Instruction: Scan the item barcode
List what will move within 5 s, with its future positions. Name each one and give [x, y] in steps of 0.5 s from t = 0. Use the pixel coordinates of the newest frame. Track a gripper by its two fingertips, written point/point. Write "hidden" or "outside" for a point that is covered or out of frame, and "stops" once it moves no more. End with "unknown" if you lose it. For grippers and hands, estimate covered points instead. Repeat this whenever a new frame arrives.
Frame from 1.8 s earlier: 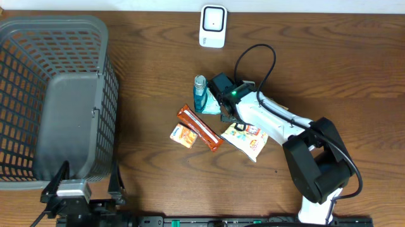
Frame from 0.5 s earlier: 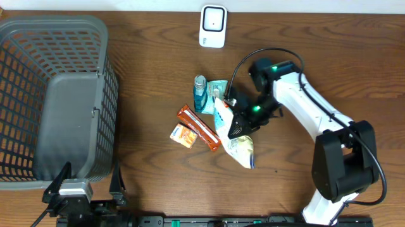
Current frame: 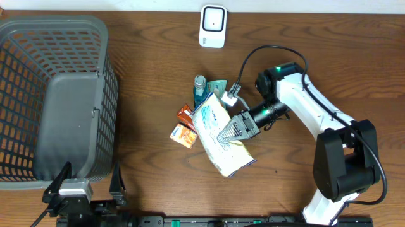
white snack bag: [221, 134] [217, 127] [219, 127] [250, 110] [247, 79] [214, 23] [230, 15] [246, 8] [292, 30] [382, 95] [399, 115]
robot's right gripper: [219, 139]/[219, 139] [214, 130]/[214, 130] [216, 130]/[216, 130] [250, 119]/[250, 119] [242, 81]/[242, 81] [214, 20]/[214, 20] [204, 2]/[204, 2] [217, 15]/[217, 15] [331, 20]/[331, 20] outside outside

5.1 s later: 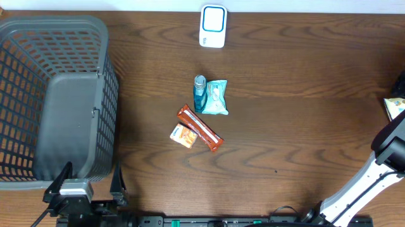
blue mouthwash bottle: [200, 94] [200, 94] [200, 94] [200, 94] [201, 91] [202, 88] [208, 80] [211, 79] [221, 86] [228, 90] hidden
robot's right gripper: outside [384, 13]/outside [256, 65]/[269, 40] [207, 88]/[207, 61] [191, 80]/[196, 62] [192, 75]/[196, 67] [206, 63]/[214, 58] [209, 60]/[218, 58] [204, 49]/[214, 48] [208, 70]/[224, 59] [218, 95]/[233, 77]

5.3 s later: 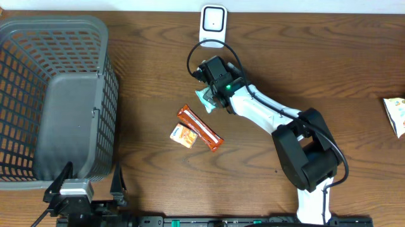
light teal wipes packet: [214, 96] [212, 87] [209, 117] [207, 120] stops
robot's right gripper: [216, 91]/[232, 71] [220, 86]/[226, 79] [215, 112]/[220, 105] [214, 115]/[219, 111] [218, 116]/[223, 112] [221, 108]/[225, 105] [224, 102]/[228, 99] [220, 102]/[230, 96] [221, 101]/[227, 97] [219, 101]/[229, 96] [217, 103]/[228, 97]

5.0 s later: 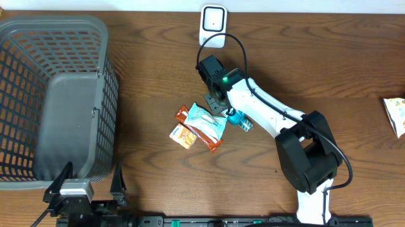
blue mouthwash bottle: [229, 110] [225, 113] [220, 114] [214, 115] [212, 118] [229, 112] [232, 109] [230, 108] [227, 83] [224, 53] [220, 22]
light teal wipes packet: [206, 122] [201, 123] [198, 123] [190, 124] stops
red snack bar: [199, 129] [195, 130] [193, 130] [187, 133] [184, 134] stops
small orange tissue pack: [183, 136] [181, 138] [179, 139] [174, 142] stops
robot's right gripper: [217, 103]/[228, 97] [216, 105]/[224, 101] [213, 105]/[217, 102] [206, 108]/[211, 105] [203, 113]/[207, 111] [219, 107]/[221, 106] [223, 102]/[224, 102] [221, 106]/[223, 105] [208, 77]/[211, 74] [213, 39]/[217, 34] [208, 16]/[211, 12]

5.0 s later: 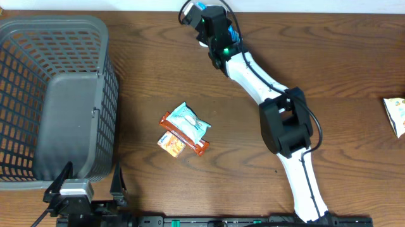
blue mouthwash bottle: [220, 22] [227, 21] [292, 44] [358, 68] [396, 83] [394, 84] stops
robot's right gripper: [208, 16]/[211, 12] [218, 14]/[222, 9] [287, 25]/[293, 20] [357, 66]/[365, 63] [380, 73]/outside [276, 27]/[303, 28] [182, 96]/[207, 79] [177, 119]/[194, 100] [179, 122]/[191, 108] [177, 130]/[188, 114] [189, 130]/[205, 114]

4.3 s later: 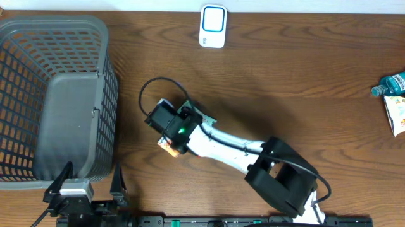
light teal wipes packet: [195, 120] [194, 120] [194, 120] [194, 120] [193, 120] [197, 119] [217, 118] [220, 128] [224, 123] [226, 106] [211, 112]
robot's right gripper: [177, 127]/[189, 112] [182, 127]/[194, 111] [189, 106]/[220, 102] [198, 107]/[223, 121] [197, 120]/[213, 132] [201, 128]/[201, 128] [233, 125]/[233, 125] [229, 138]/[229, 138] [232, 130]/[232, 130] [234, 113]/[234, 113] [221, 115]/[221, 115]

